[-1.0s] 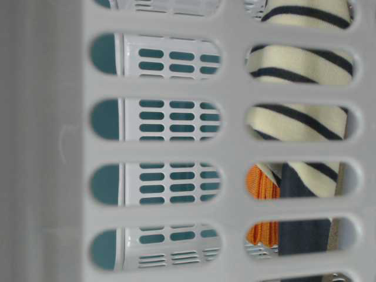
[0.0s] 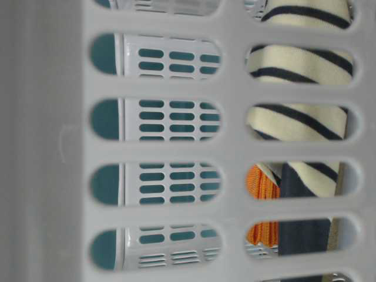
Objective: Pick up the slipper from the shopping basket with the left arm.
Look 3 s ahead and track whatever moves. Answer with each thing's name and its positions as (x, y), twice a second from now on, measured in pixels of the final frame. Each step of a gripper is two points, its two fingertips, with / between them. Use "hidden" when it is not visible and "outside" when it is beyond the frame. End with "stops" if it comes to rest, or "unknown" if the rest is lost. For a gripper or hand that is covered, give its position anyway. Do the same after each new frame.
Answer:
cream and navy striped slipper: (307, 130) (307, 130) (309, 131) (248, 137) (83, 150) hidden hidden
black and white robot gripper: outside (183, 105)/(187, 116) (271, 79)/(267, 101) (320, 84)/(316, 102) outside outside outside

